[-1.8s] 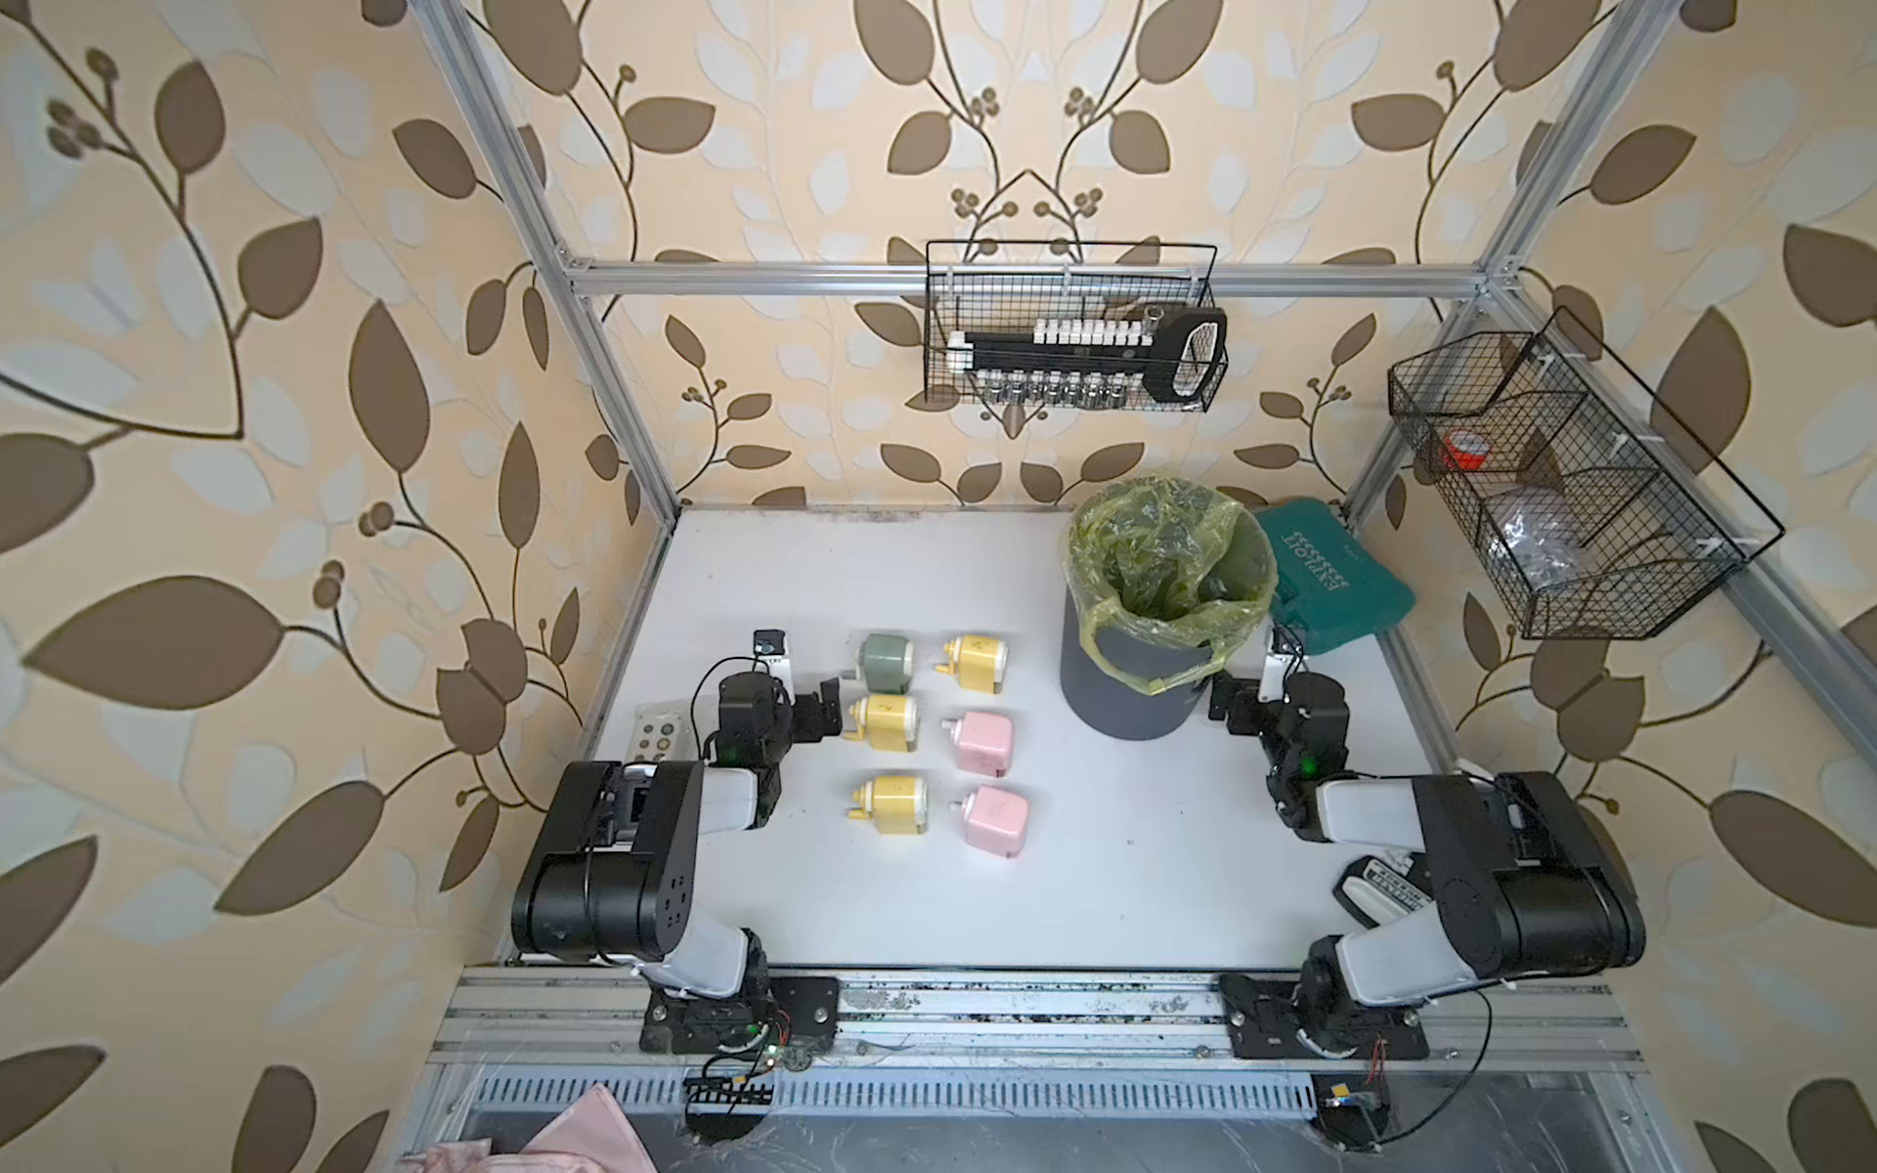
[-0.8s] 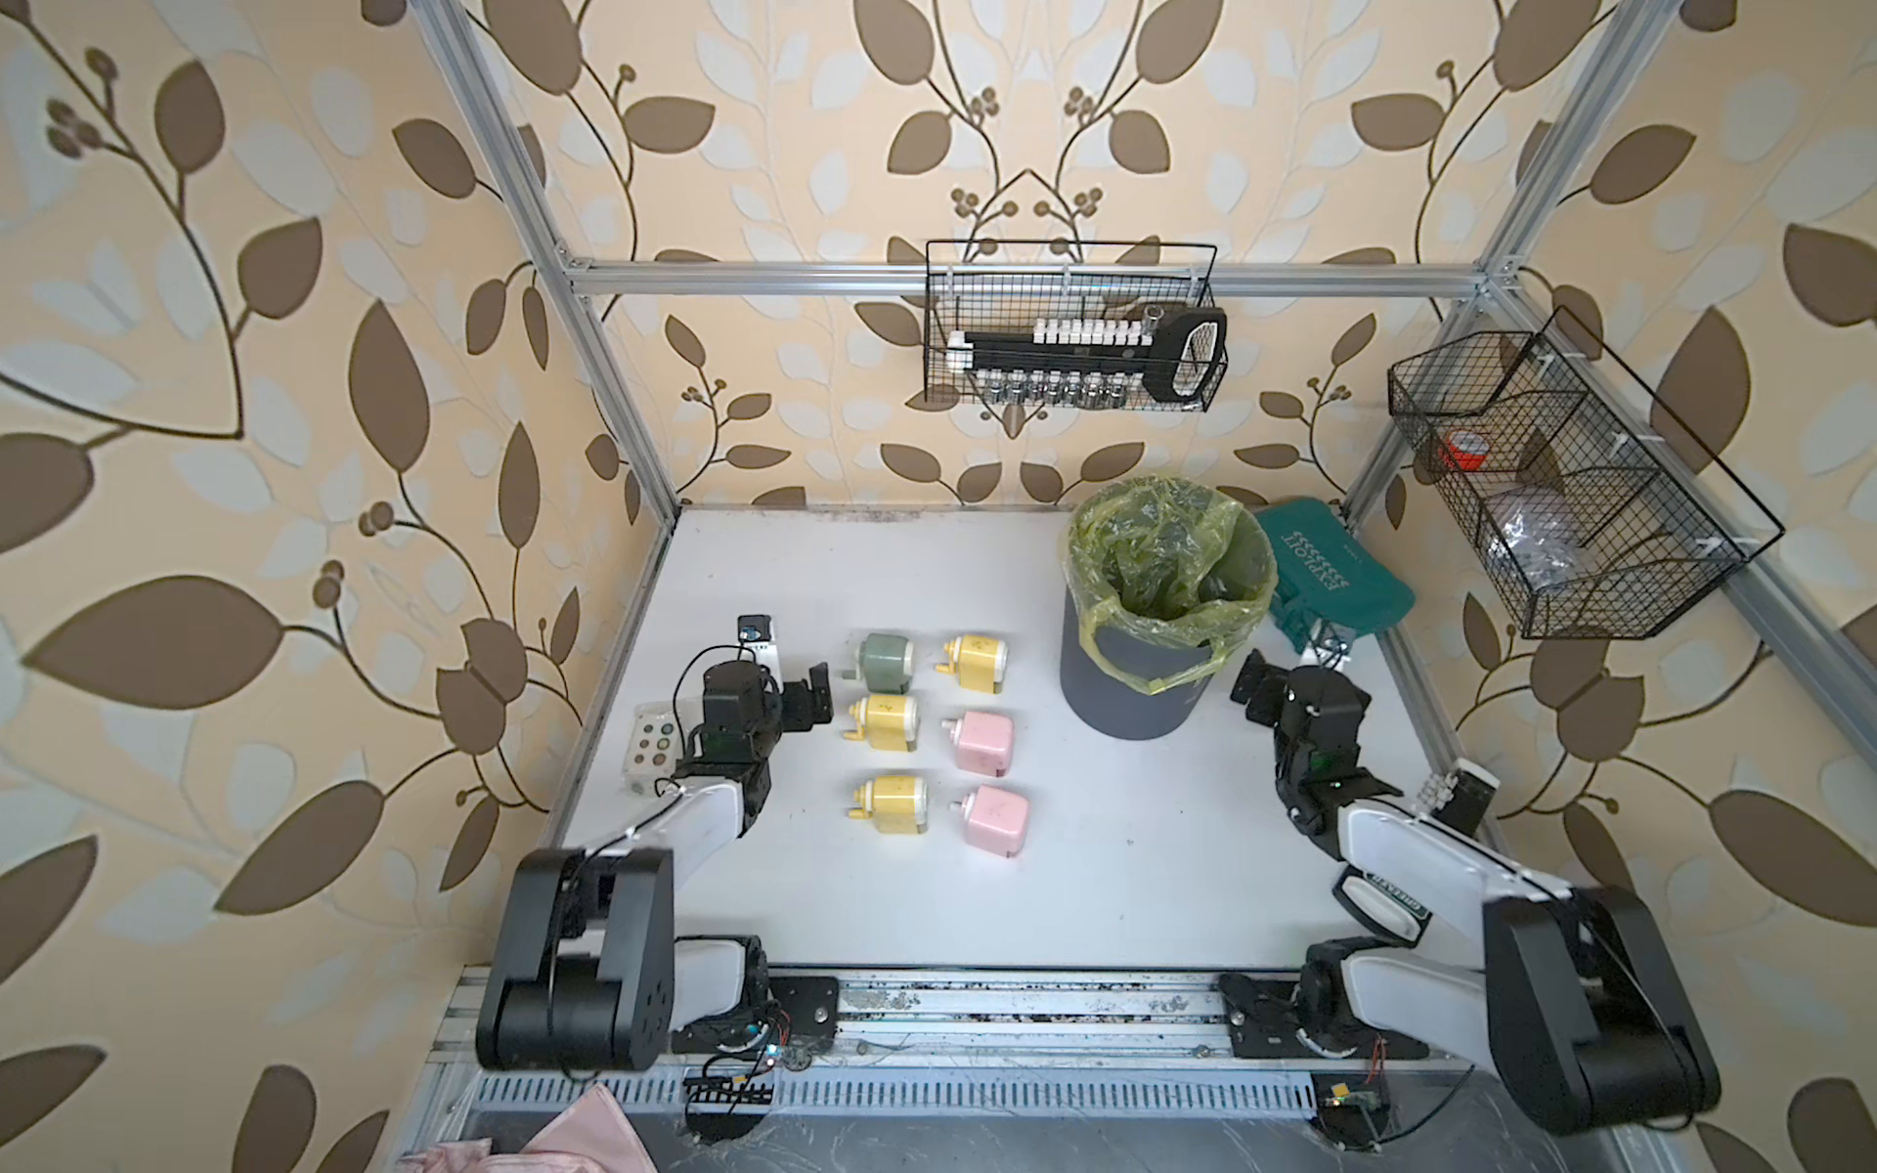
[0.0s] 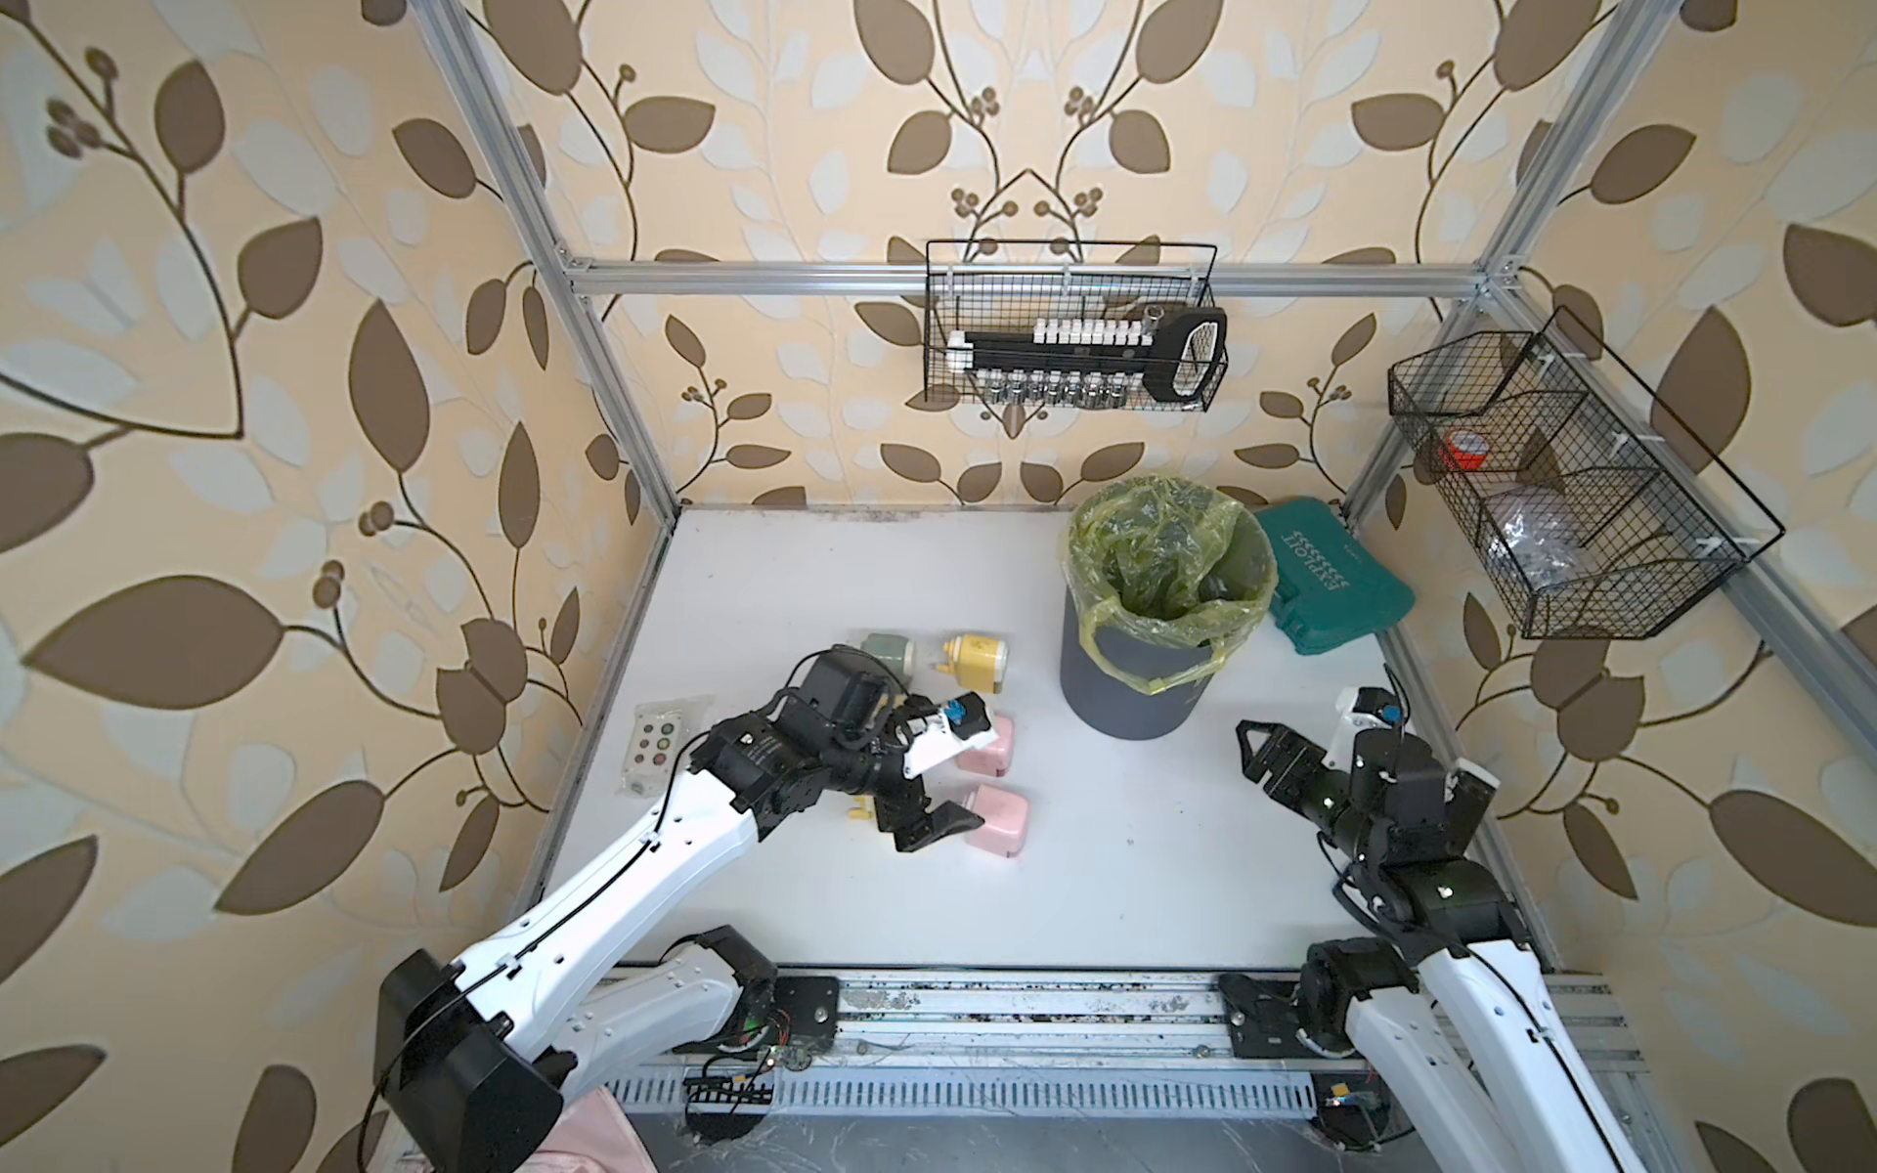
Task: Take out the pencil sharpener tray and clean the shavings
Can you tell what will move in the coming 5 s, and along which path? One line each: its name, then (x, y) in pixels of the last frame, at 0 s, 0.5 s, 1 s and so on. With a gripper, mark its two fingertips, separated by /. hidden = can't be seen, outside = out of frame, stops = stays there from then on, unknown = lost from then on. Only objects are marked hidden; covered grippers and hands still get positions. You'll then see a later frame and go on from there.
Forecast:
pink pencil sharpener: (994, 821) (994, 821) (994, 821) (995, 821) (997, 823) (998, 824) (988, 824) (976, 827) (954, 853) stops
left gripper: (982, 818)/(968, 748) (982, 850)/(985, 780) (994, 836)/(1000, 771) (994, 845)/(1003, 781) (994, 849)/(1005, 792) (995, 851)/(1004, 798) (985, 852)/(992, 798) (974, 857)/(980, 801) (955, 885)/(960, 827) (952, 895)/(956, 837) (953, 901)/(954, 840)
right gripper: (1244, 768)/(1241, 721) (1232, 806)/(1211, 751) (1232, 818)/(1208, 760) (1229, 821)/(1205, 766) (1229, 823)/(1203, 768) (1214, 827)/(1196, 769) (1156, 841)/(1162, 773) (1089, 866)/(1114, 787) (1005, 912)/(1021, 821) (988, 910)/(1001, 819) (979, 907)/(991, 823)

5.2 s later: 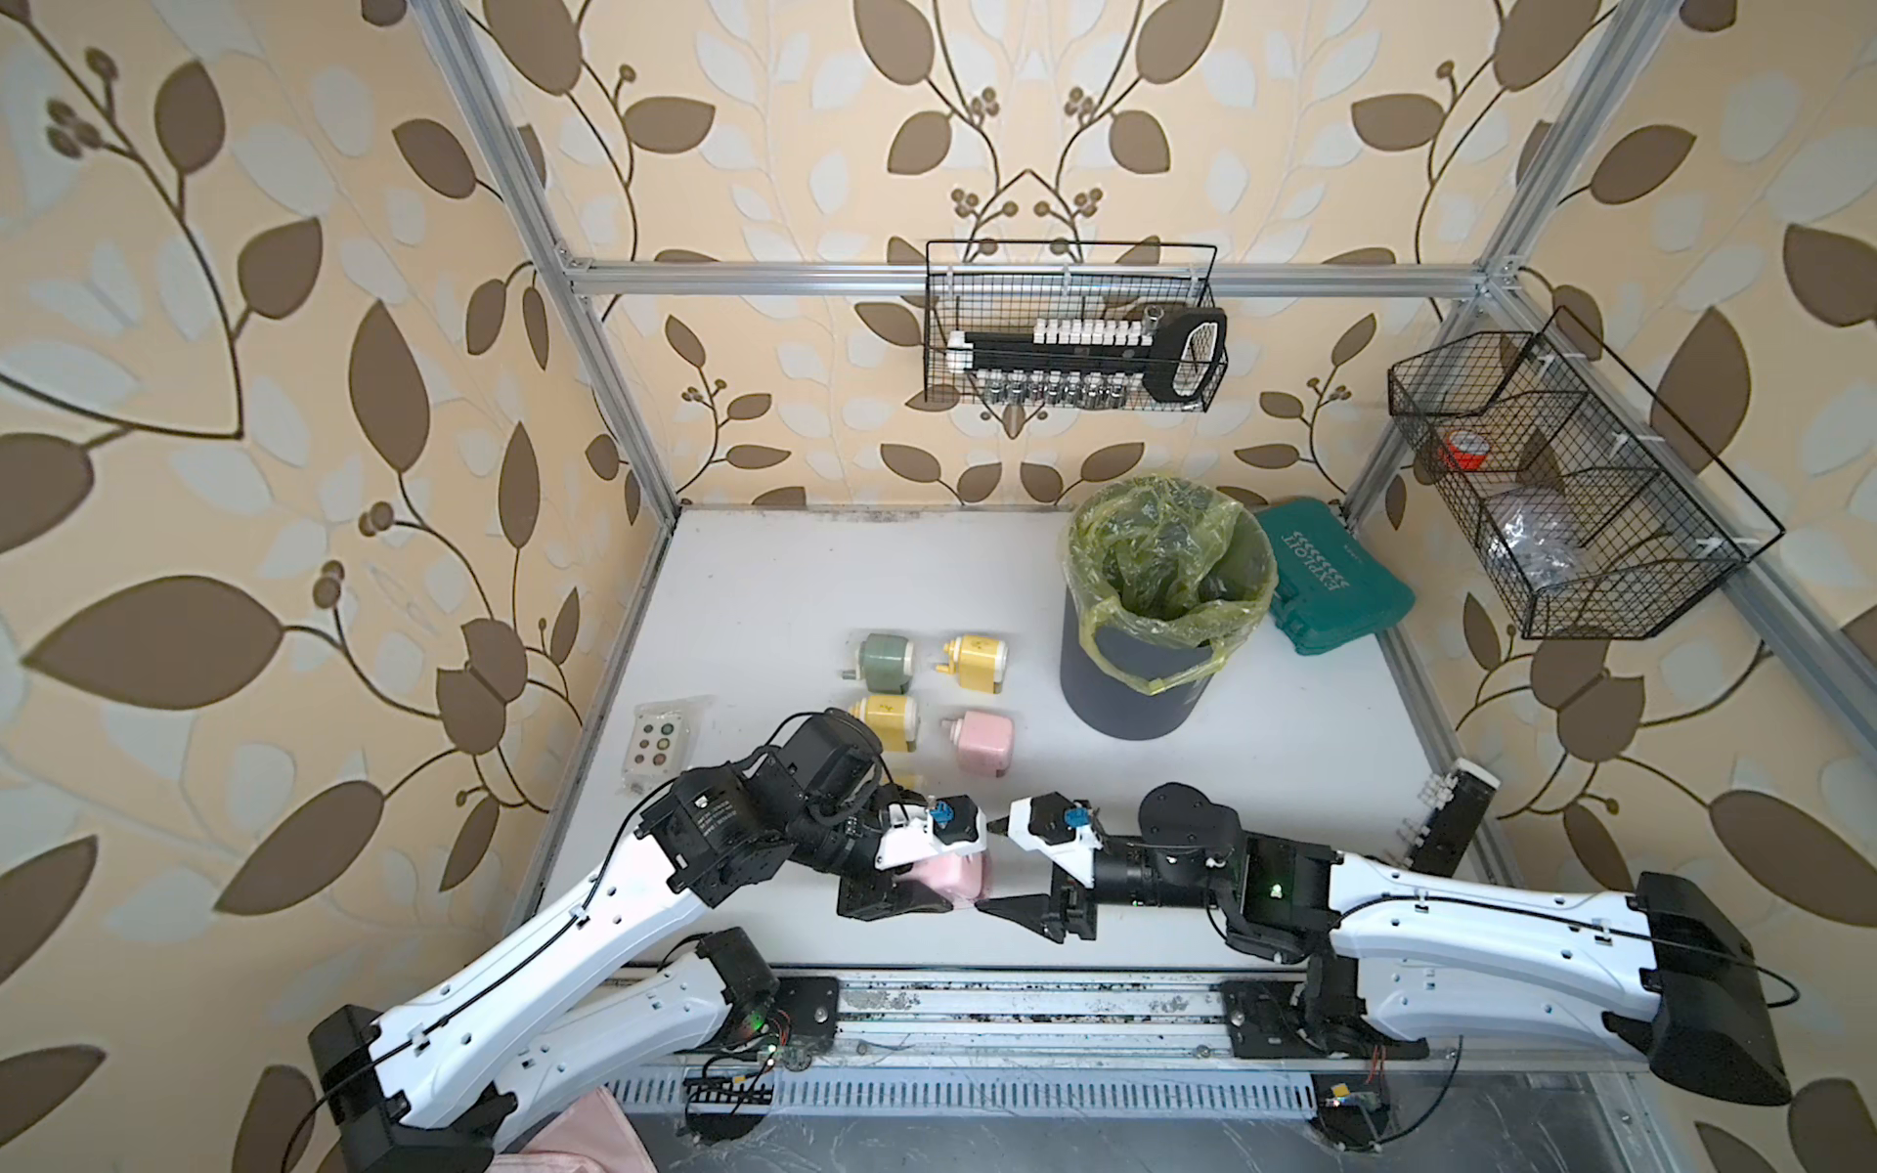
translucent pink shavings tray: (959, 871) (957, 876) (955, 878) (953, 880) (953, 883) (953, 883) (957, 883) (966, 881) (982, 877) (988, 874) (997, 862)

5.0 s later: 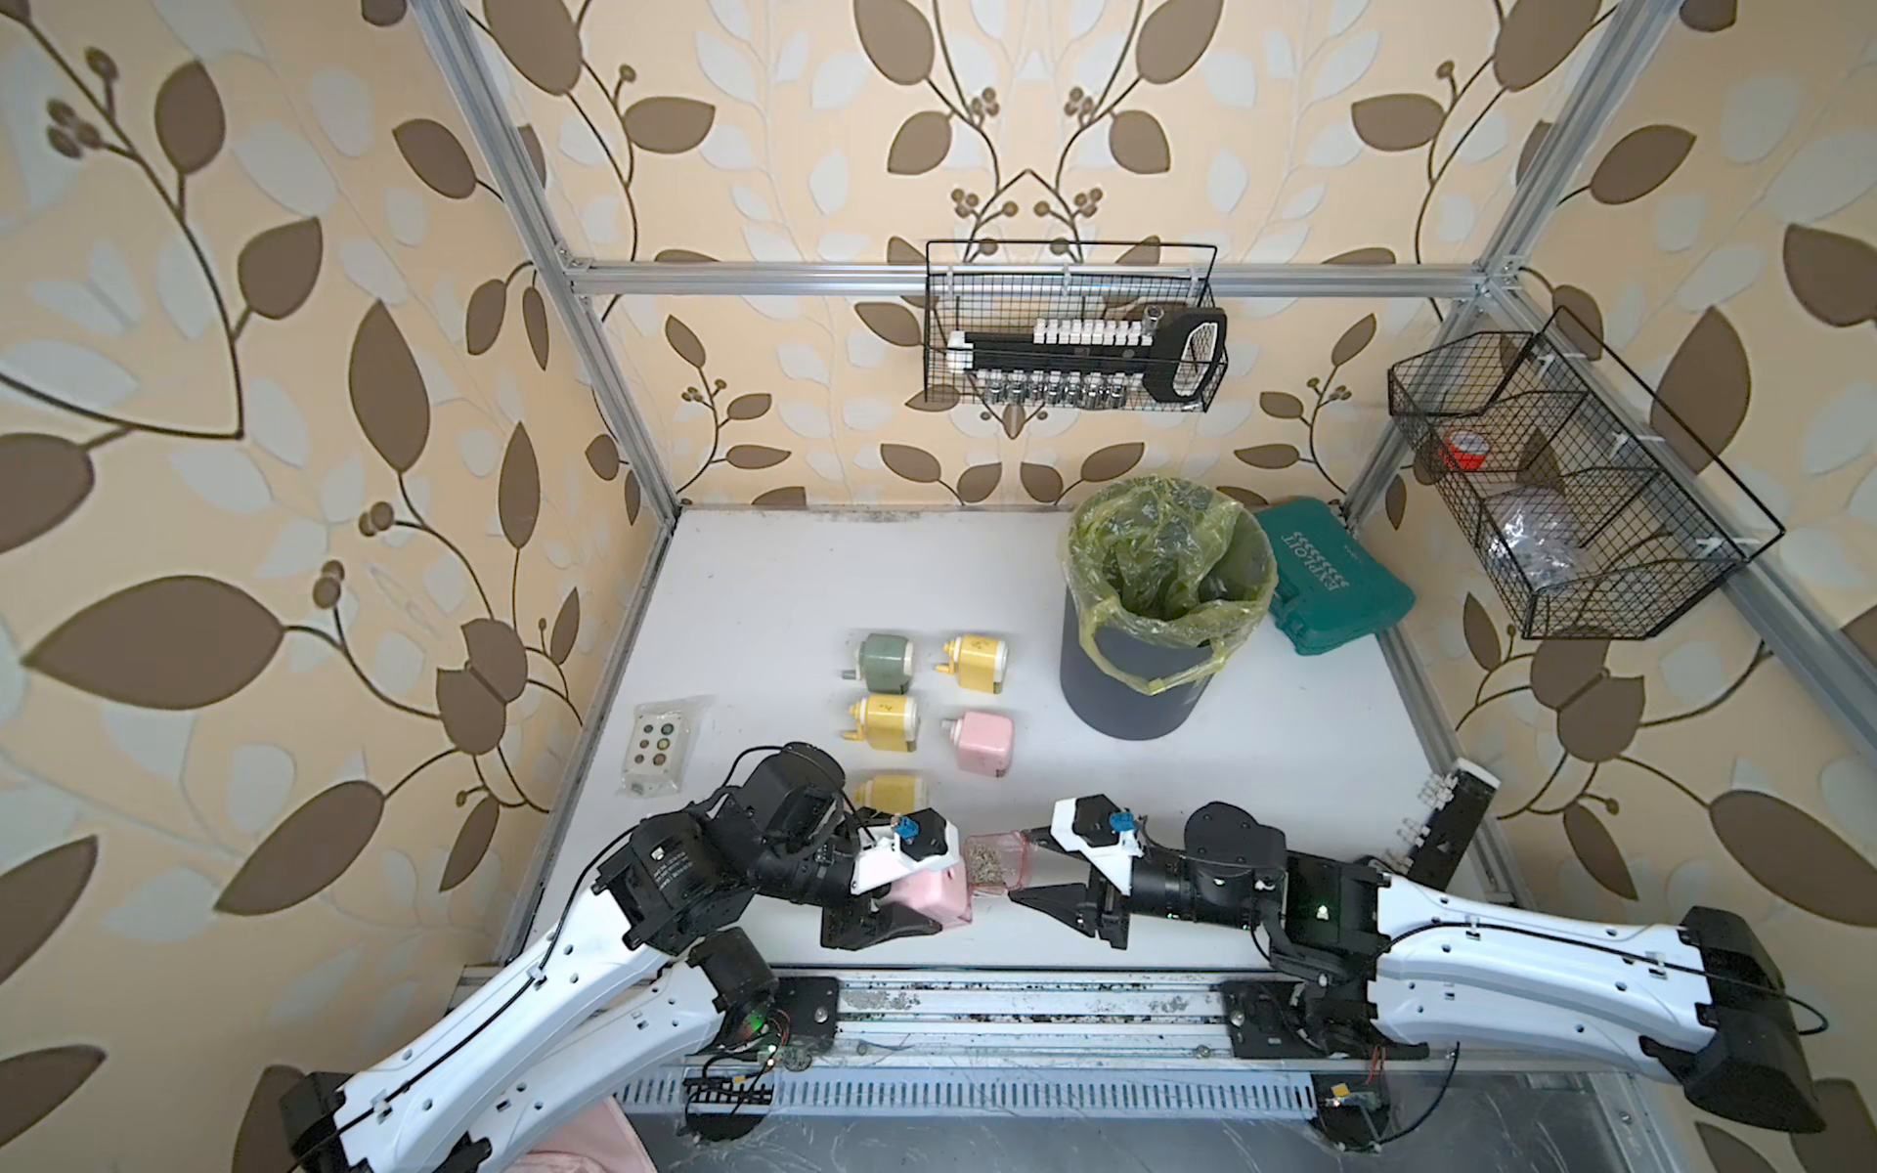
translucent pink shavings tray: (997, 862) (1021, 824) (1063, 701) (1126, 584) (1153, 540) (1164, 531) (1167, 538) (1174, 544) (1188, 551) (1206, 557) (1223, 563)
left gripper: (942, 927)/(938, 862) (942, 930)/(938, 865) (943, 923)/(942, 860) (943, 917)/(940, 856) (940, 916)/(937, 856) (938, 915)/(935, 856) (938, 917)/(935, 859) (941, 918)/(938, 859) (948, 911)/(946, 853) (959, 904)/(954, 846) (971, 897)/(962, 839)
right gripper: (1009, 894)/(1024, 833) (1029, 853)/(1053, 798) (1065, 728)/(1103, 690) (1124, 601)/(1159, 575) (1163, 566)/(1169, 525) (1175, 569)/(1180, 515) (1176, 579)/(1189, 521) (1185, 583)/(1200, 524) (1203, 586)/(1210, 533) (1225, 586)/(1225, 542) (1247, 586)/(1241, 551)

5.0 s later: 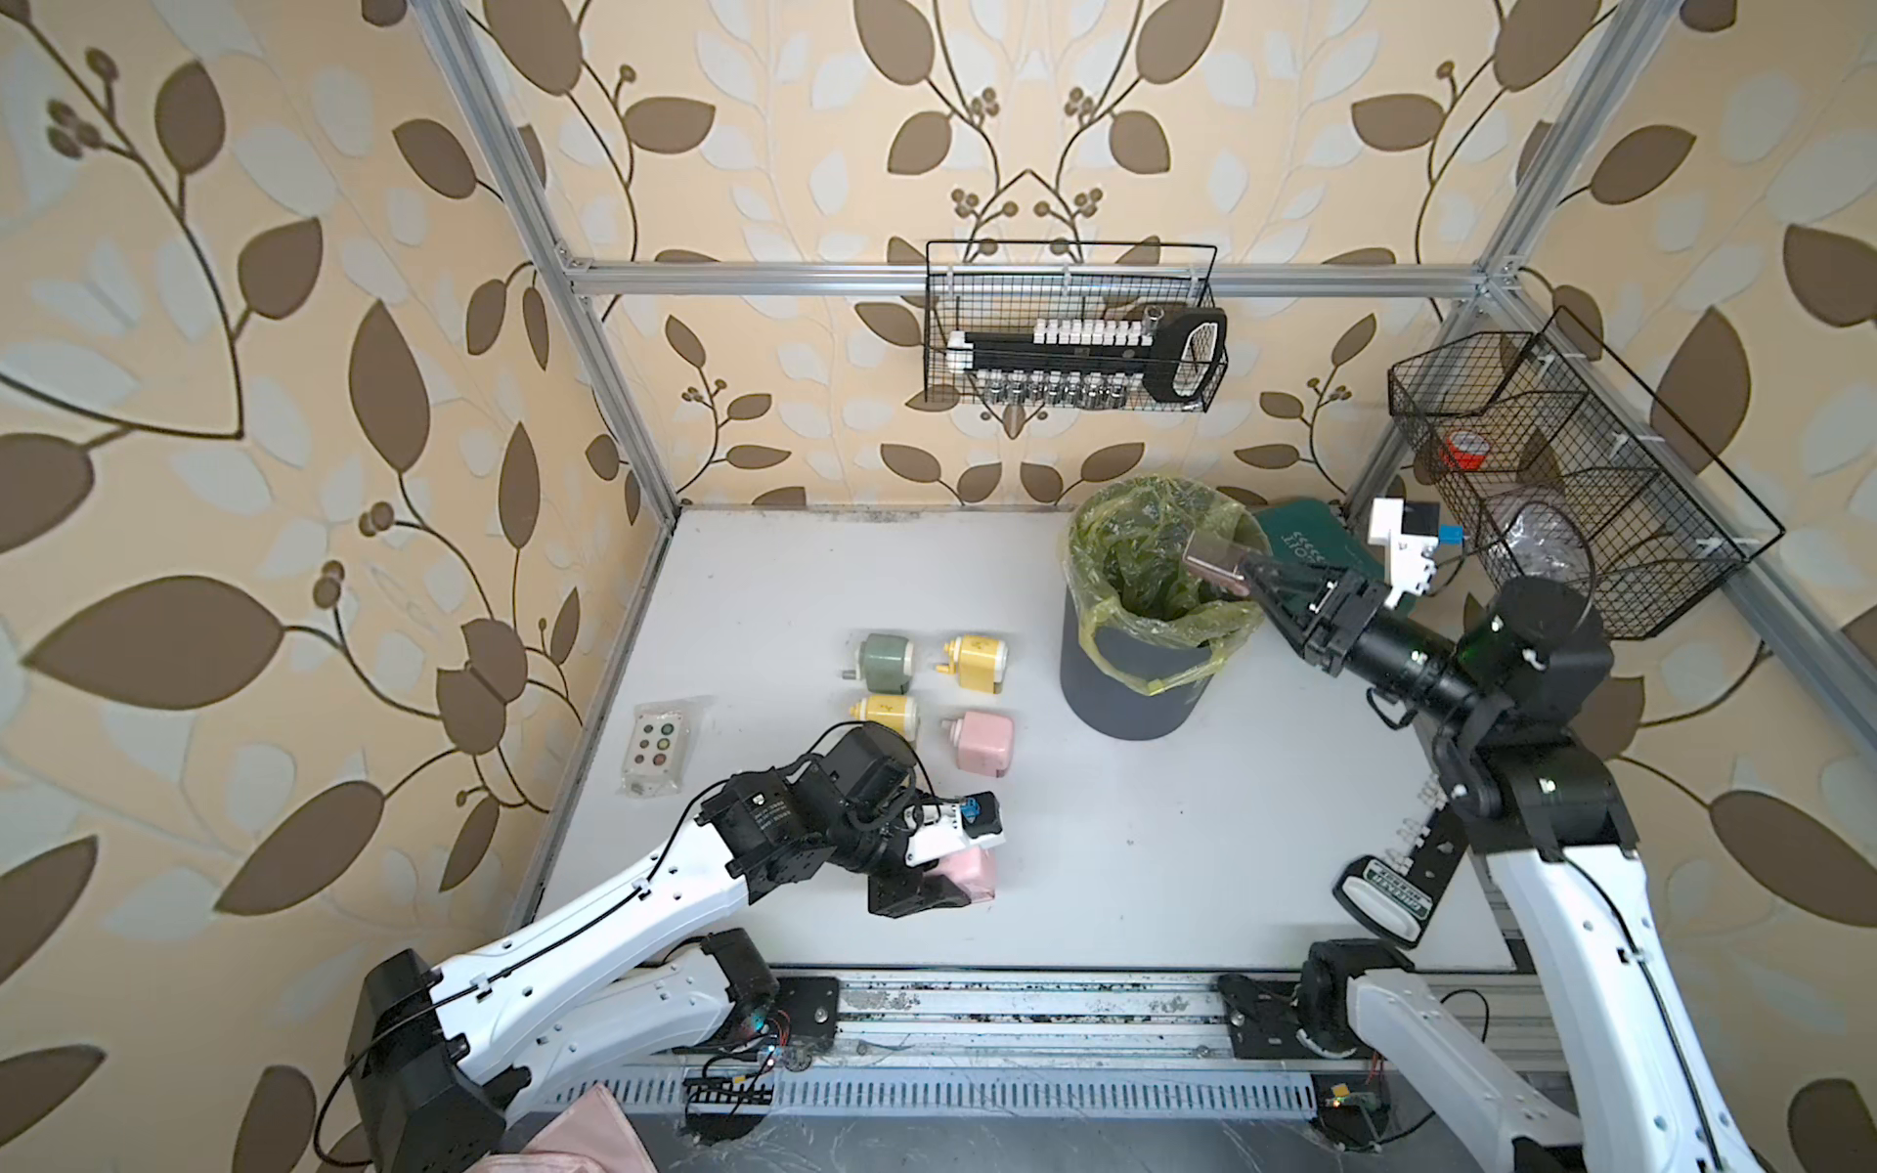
translucent pink shavings tray: (1223, 563) (1179, 650) (1135, 737) (1114, 788) (1128, 787) stops
left gripper: (971, 897)/(962, 839) (970, 893)/(961, 835) (968, 888)/(960, 832) (967, 886)/(959, 829) (968, 881)/(961, 823) (974, 870)/(965, 814) (977, 865)/(965, 809) (977, 865)/(965, 807) (977, 864)/(965, 796) (977, 855)/(965, 788) (985, 842)/(971, 771)
right gripper: (1247, 586)/(1241, 551) (1186, 667)/(1199, 645) (1125, 747)/(1157, 739) (1086, 791)/(1139, 794) (1095, 780)/(1157, 796) (1124, 772)/(1175, 805) (1140, 786)/(1181, 812) stops

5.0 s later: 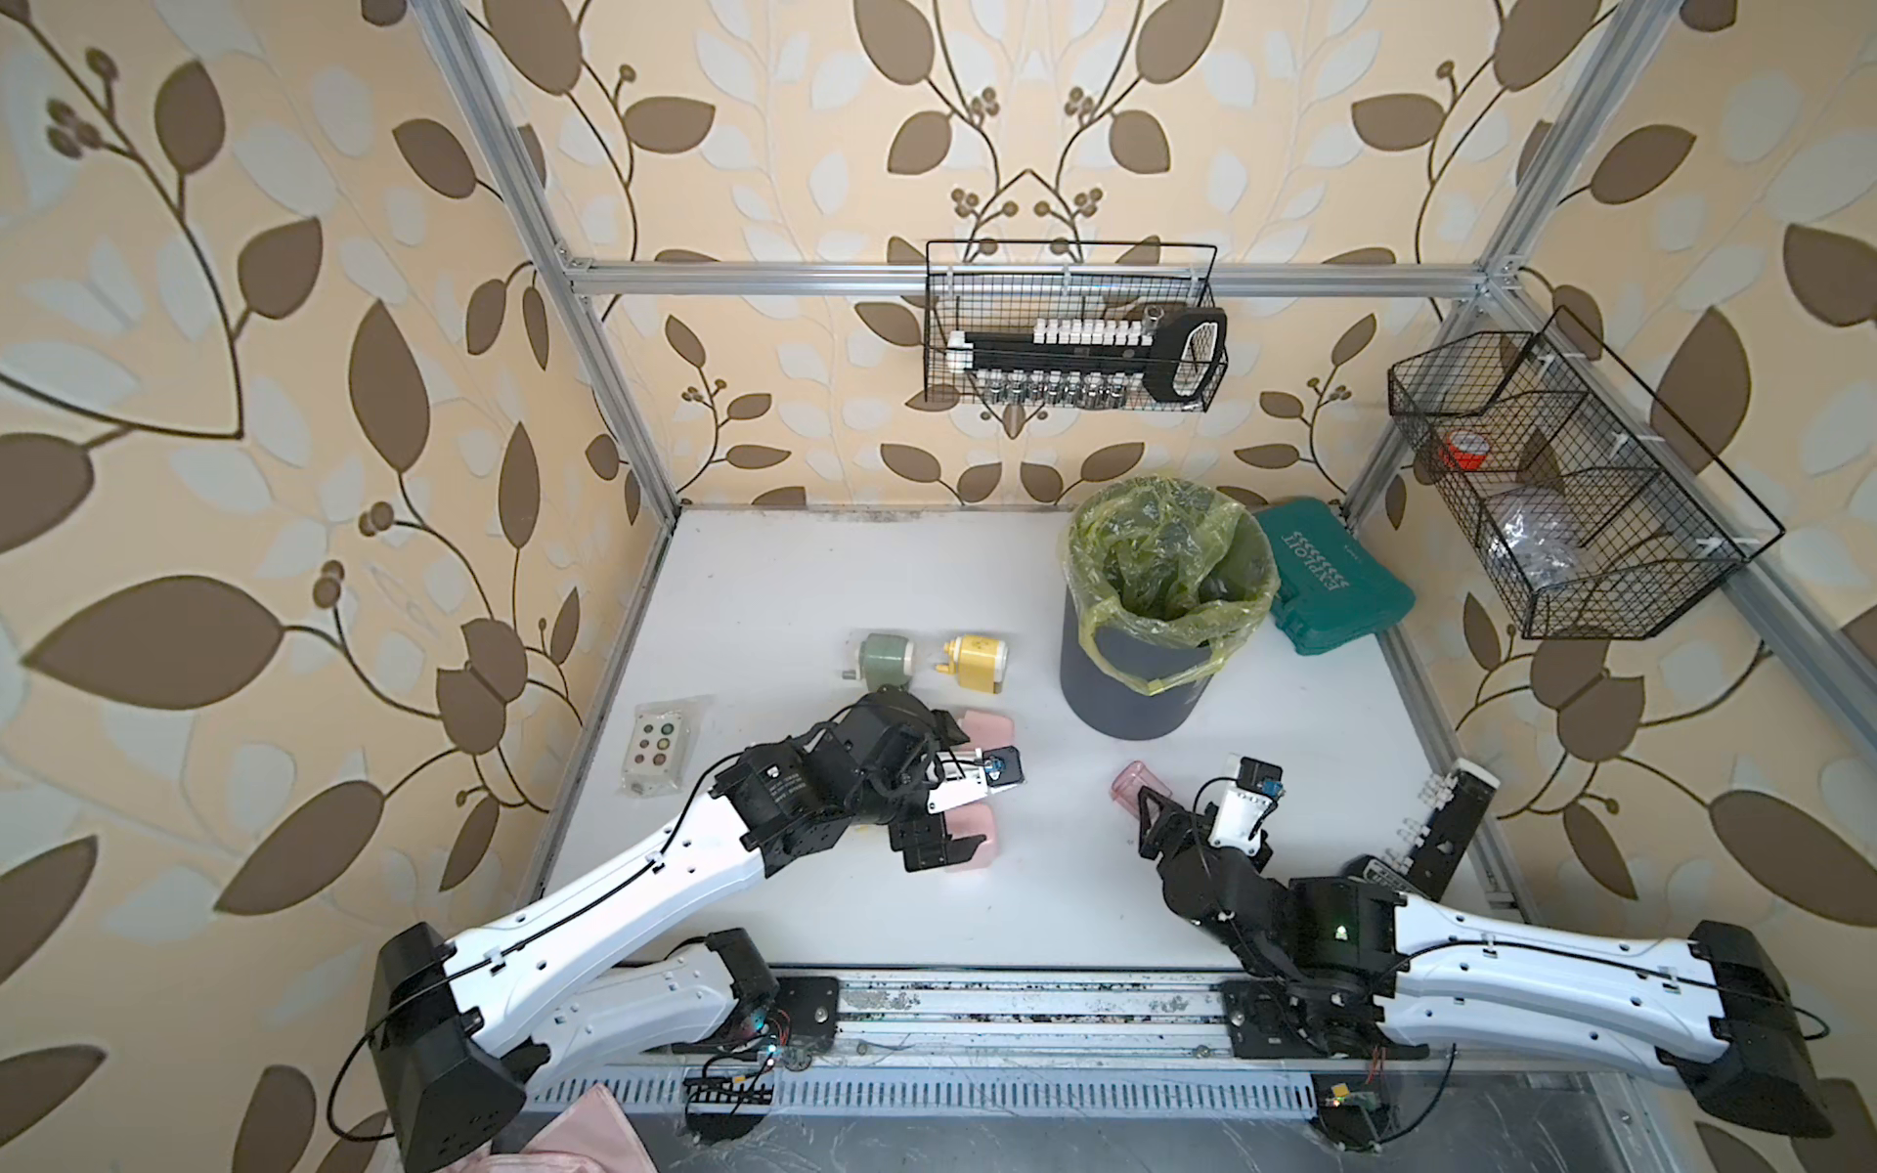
pink pencil sharpener: (982, 742) (982, 742) (982, 742) (982, 742) (982, 743) (979, 751) (974, 784) (978, 815) (982, 829) (979, 837) (975, 845)
left gripper: (985, 842)/(971, 771) (983, 736)/(978, 666) (985, 755)/(989, 691) (985, 762)/(991, 706) (984, 764)/(990, 716) (978, 775)/(985, 724) (971, 807)/(980, 755) (972, 842)/(984, 786) (977, 858)/(988, 799) (976, 867)/(985, 808) (972, 875)/(981, 816)
right gripper: (1141, 786)/(1182, 812) (1165, 775)/(1212, 804) (1172, 777)/(1216, 803) (1167, 777)/(1211, 799) (1158, 778)/(1202, 798) (1125, 792)/(1172, 793) (1033, 850)/(1080, 770) (998, 872)/(1031, 776) (992, 876)/(1022, 788) (994, 875)/(1017, 811) (994, 883)/(1015, 821)

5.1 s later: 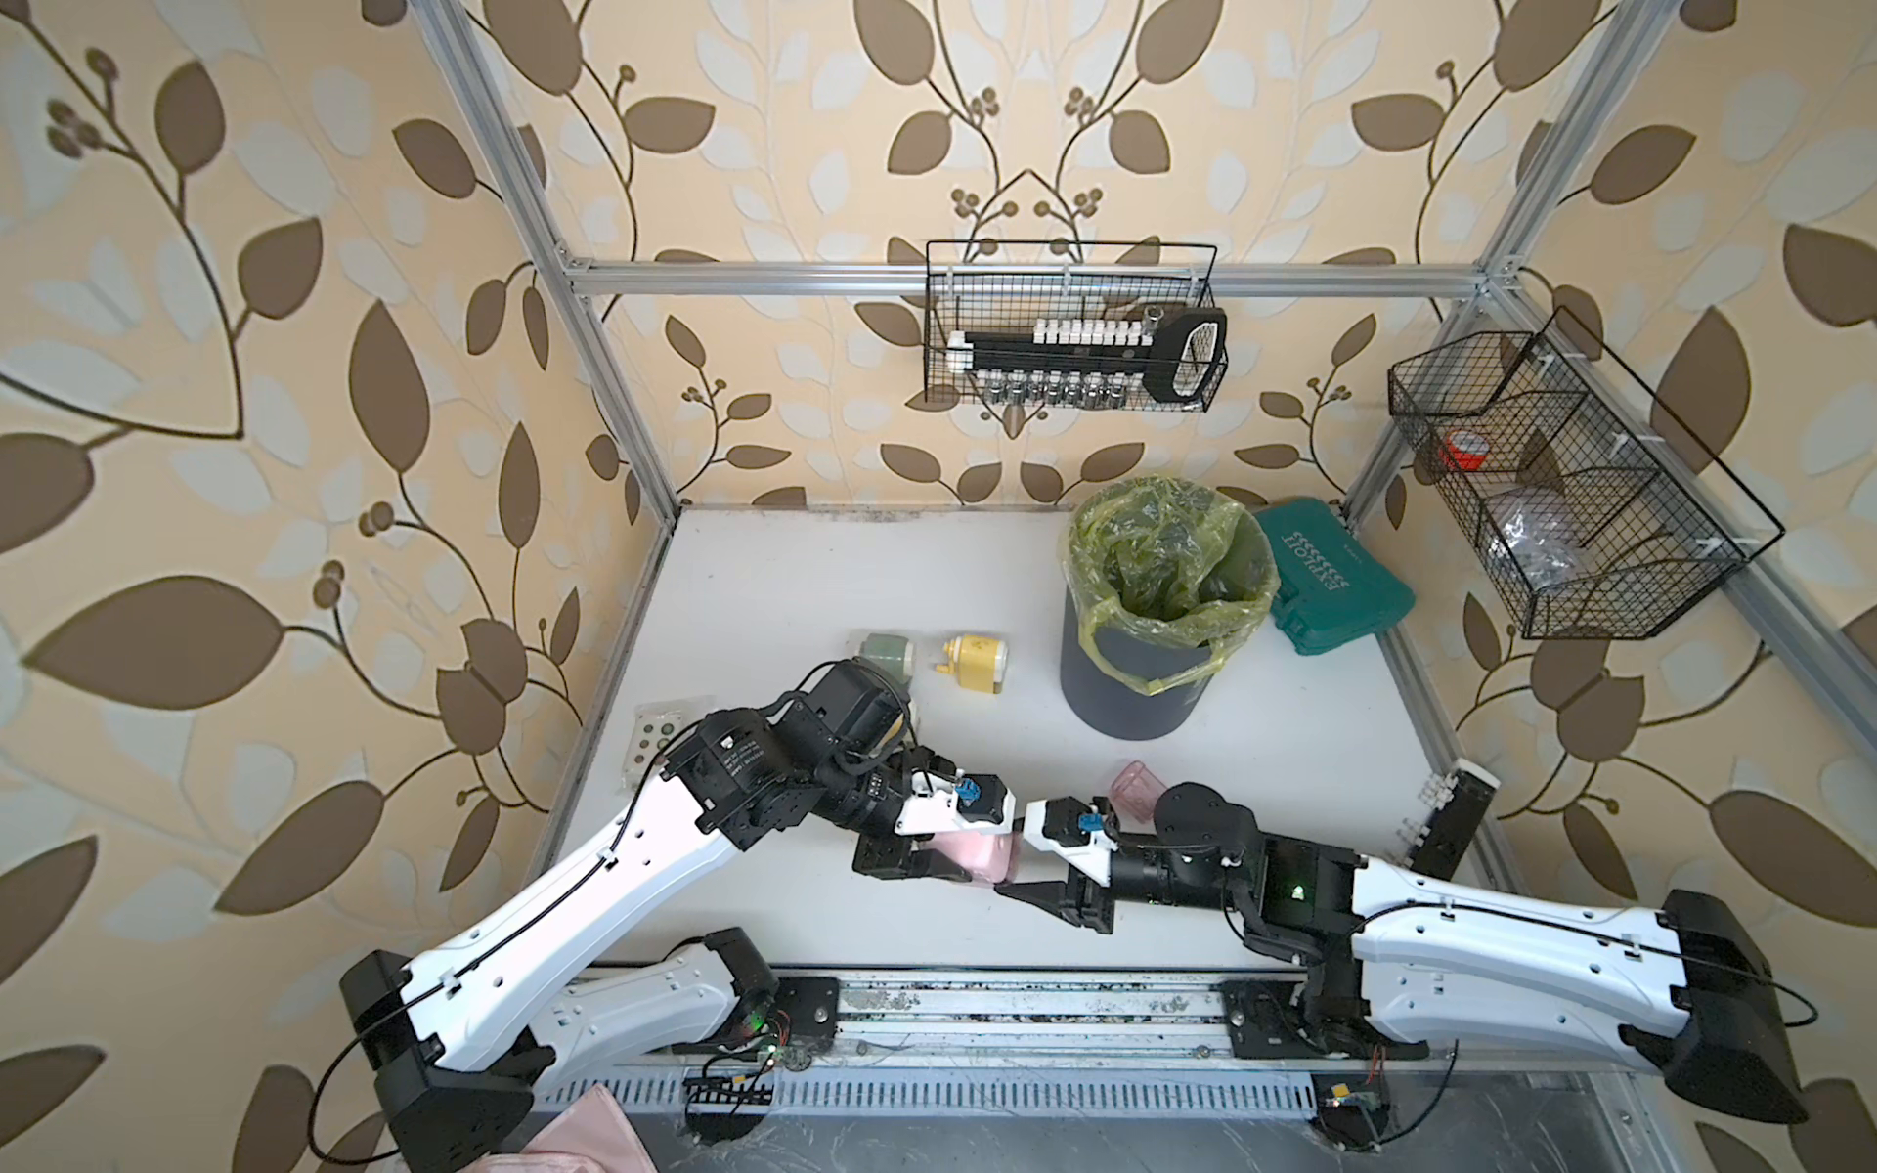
right gripper: (994, 886)/(1015, 824) (994, 893)/(1015, 831) (1003, 902)/(1022, 838) (1012, 908)/(1029, 844) (1020, 913)/(1035, 847) (1027, 914)/(1041, 847) (1024, 913)/(1039, 847) (1017, 915)/(1031, 847) stops

